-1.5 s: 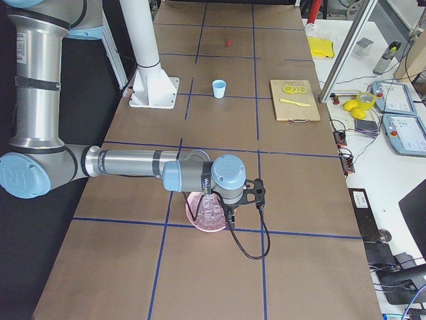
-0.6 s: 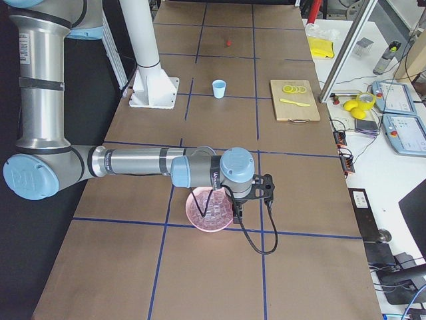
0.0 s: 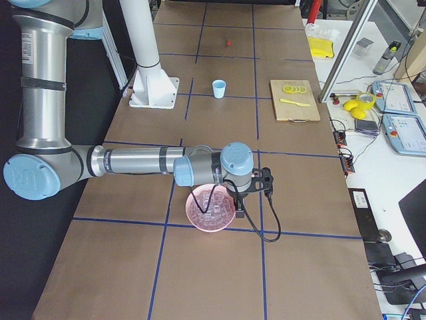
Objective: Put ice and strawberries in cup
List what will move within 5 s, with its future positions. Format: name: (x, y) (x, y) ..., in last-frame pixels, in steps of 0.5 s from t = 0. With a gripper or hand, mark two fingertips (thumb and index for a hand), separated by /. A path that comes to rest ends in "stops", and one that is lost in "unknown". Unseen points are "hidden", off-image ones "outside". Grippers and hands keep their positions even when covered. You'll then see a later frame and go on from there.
robot's right gripper: (238, 188)/(240, 212) (227, 184)/(232, 205) (220, 191)/(223, 211) (216, 194)/(219, 212) (215, 197)/(218, 213) (216, 197)/(219, 213) (215, 199)/(218, 215) stops

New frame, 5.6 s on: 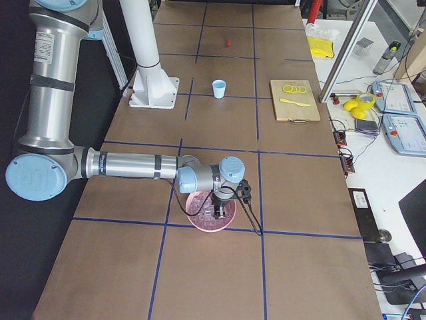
clear ice cube: (220, 217) (222, 216) (225, 209) (236, 184) (257, 135) (245, 101) (228, 85) (221, 81) (220, 81) (220, 81) hidden
robot's right gripper: (214, 204)/(216, 216) (214, 207)/(215, 213) (217, 202)/(218, 207) (232, 179)/(234, 184) (255, 133)/(257, 138) (242, 95)/(243, 99) (225, 80)/(226, 83) (217, 79)/(218, 82) stops

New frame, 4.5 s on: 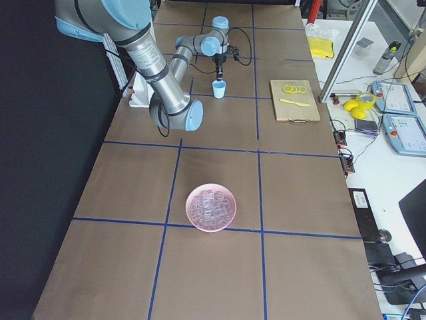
robot's right gripper: (218, 78)/(218, 81) (218, 79)/(218, 81) (217, 76)/(218, 83) (218, 71)/(220, 81) (227, 68)/(228, 79) (236, 85)/(237, 98) (231, 119)/(234, 133) (218, 153)/(223, 170) (213, 176)/(219, 194) (208, 182)/(213, 199) (204, 190)/(210, 204)

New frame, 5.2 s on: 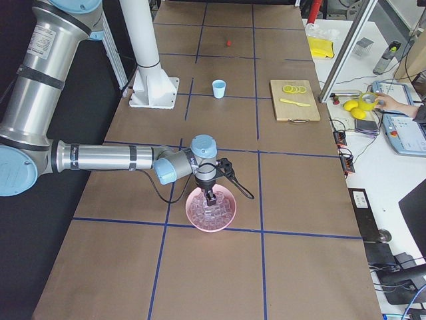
clear ice cube: (209, 207) (209, 207) (209, 207) (209, 207) (209, 207) (209, 206) (210, 202) (217, 184) (223, 151) (223, 115) (223, 85)
yellow tape roll: (367, 101) (388, 125) (409, 149) (425, 167) (425, 164) (425, 161) hidden hidden hidden hidden hidden
human hand: (375, 106)/(374, 98) outside outside outside outside (417, 164)/(414, 157) (419, 164)/(416, 158) (421, 165)/(417, 158) stops
robot's right gripper: (204, 191)/(210, 204) (204, 192)/(209, 203) (203, 194)/(208, 205) (202, 197)/(207, 208) (202, 199)/(207, 209) (202, 199)/(206, 209) (204, 200)/(206, 205) (208, 185)/(211, 190) (227, 146)/(230, 150) (233, 101)/(235, 105) (220, 81)/(221, 84)

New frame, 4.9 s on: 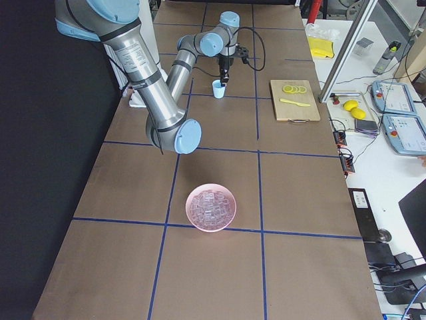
human hand: (423, 165)/(418, 157) (422, 165)/(418, 158) (417, 159)/(413, 152) (402, 143)/(398, 133) (387, 127)/(383, 115) (377, 117)/(373, 104) (378, 125)/(375, 120) (400, 131)/(389, 127) outside outside outside
robot's right gripper: (223, 84)/(223, 87) (217, 77)/(217, 80) (216, 79)/(216, 81) (216, 80)/(216, 82) (216, 79)/(216, 83) (216, 78)/(217, 83) (223, 71)/(223, 81) (226, 86)/(228, 97) (223, 114)/(228, 127) (213, 146)/(219, 162) (209, 177)/(215, 196)

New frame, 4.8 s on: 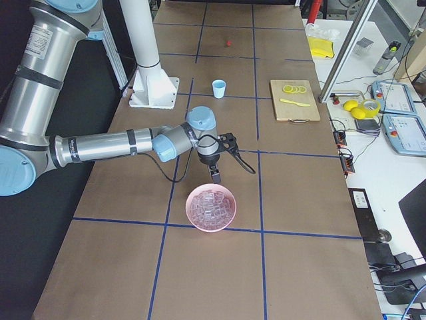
clear ice cube: (208, 222) (208, 222) (208, 222) (208, 222) (208, 222) (208, 222) (208, 222) (211, 215) (222, 191) (233, 166) (238, 136)
robot's right gripper: (211, 164)/(217, 182) (208, 187)/(213, 206) (206, 199)/(210, 216) (207, 205)/(210, 220) (206, 207)/(209, 221) (205, 208)/(208, 221) (204, 210)/(207, 222) (204, 211)/(207, 221) (207, 210)/(208, 215) (220, 178)/(222, 182) (239, 130)/(241, 133)

